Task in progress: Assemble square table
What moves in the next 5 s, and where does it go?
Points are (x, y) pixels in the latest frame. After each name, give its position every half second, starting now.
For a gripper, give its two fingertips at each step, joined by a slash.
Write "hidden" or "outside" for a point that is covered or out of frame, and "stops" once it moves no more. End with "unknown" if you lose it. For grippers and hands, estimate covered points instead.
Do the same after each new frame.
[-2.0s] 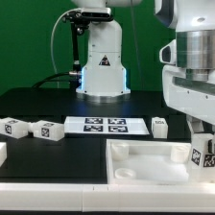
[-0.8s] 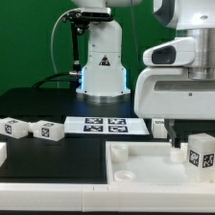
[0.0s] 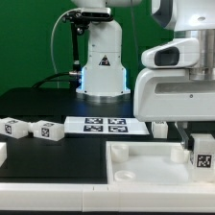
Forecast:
gripper: (190, 150)/outside (192, 149)/(212, 151) (194, 146)/(208, 152) (198, 146)/(205, 152) (203, 147)/(203, 153) (209, 130)/(213, 143) (213, 115)/outside (211, 114)/outside (205, 107)/outside (195, 112)/outside (187, 114)/outside

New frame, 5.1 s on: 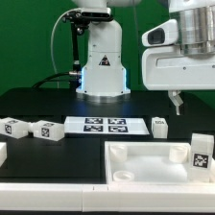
white table leg with tags: (159, 127) (159, 127) (159, 127) (159, 127) (159, 127) (159, 127) (159, 127) (159, 127) (159, 127) (161, 127) (164, 116)
gripper: (186, 115)/outside (178, 121)/outside (167, 123)/(203, 121) (155, 114)/(189, 112) (154, 122)/(185, 119) (151, 122)/(182, 120) (153, 123)/(183, 123) (148, 122)/(176, 126) (148, 125)/(176, 129) (154, 126)/(169, 129) (156, 115)/(169, 117)

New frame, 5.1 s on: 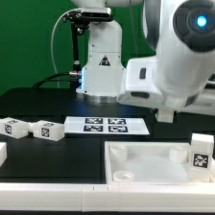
white table leg with tags: (165, 113) (169, 107) (172, 99) (146, 106) (135, 112) (123, 121) (121, 126) (122, 134) (123, 142) (125, 147) (124, 151)
gripper: (157, 113)/(171, 114) (162, 113)/(176, 114) (163, 98)/(180, 98) (135, 103)/(153, 102) (126, 103)/(145, 103) (109, 117)/(129, 117) (99, 123)/(119, 123) (97, 130)/(117, 130) (110, 139)/(130, 138) (114, 144)/(134, 144) (111, 149)/(130, 149)

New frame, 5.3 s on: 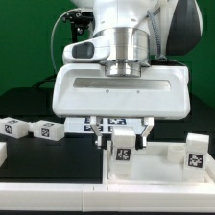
white table leg with tags: (196, 160) (196, 160) (197, 160) (199, 160) (201, 160) stops
white square tabletop: (153, 165) (153, 165) (153, 165) (155, 165) (156, 166) stops
gripper: (108, 149)/(132, 149) (98, 149)/(142, 150) (106, 151)/(151, 147) (111, 153)/(149, 149) (115, 152)/(134, 153) (116, 152)/(129, 156) (117, 152)/(125, 156) (112, 148)/(147, 155) (99, 147)/(145, 146) (108, 148)/(137, 147) (110, 148)/(129, 150)

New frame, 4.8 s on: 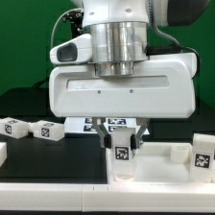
gripper: (111, 148)/(131, 148) (110, 146)/(123, 151) (116, 145)/(116, 150) (113, 142)/(143, 152) (106, 143)/(149, 149) (118, 145)/(138, 148) (118, 145)/(130, 149) (125, 144)/(125, 149) (124, 143)/(133, 153) (116, 143)/(146, 152) (116, 145)/(145, 149)

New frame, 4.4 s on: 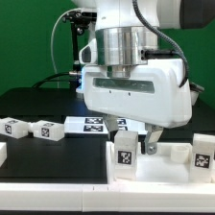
gripper: (117, 143)/(145, 152) (114, 145)/(148, 150) (123, 144)/(135, 149) (135, 145)/(134, 151) (130, 144)/(136, 153) (118, 145)/(147, 154) (110, 145)/(146, 152) (119, 147)/(128, 152) (128, 147)/(126, 153) (123, 146)/(132, 153) (109, 145)/(143, 153)

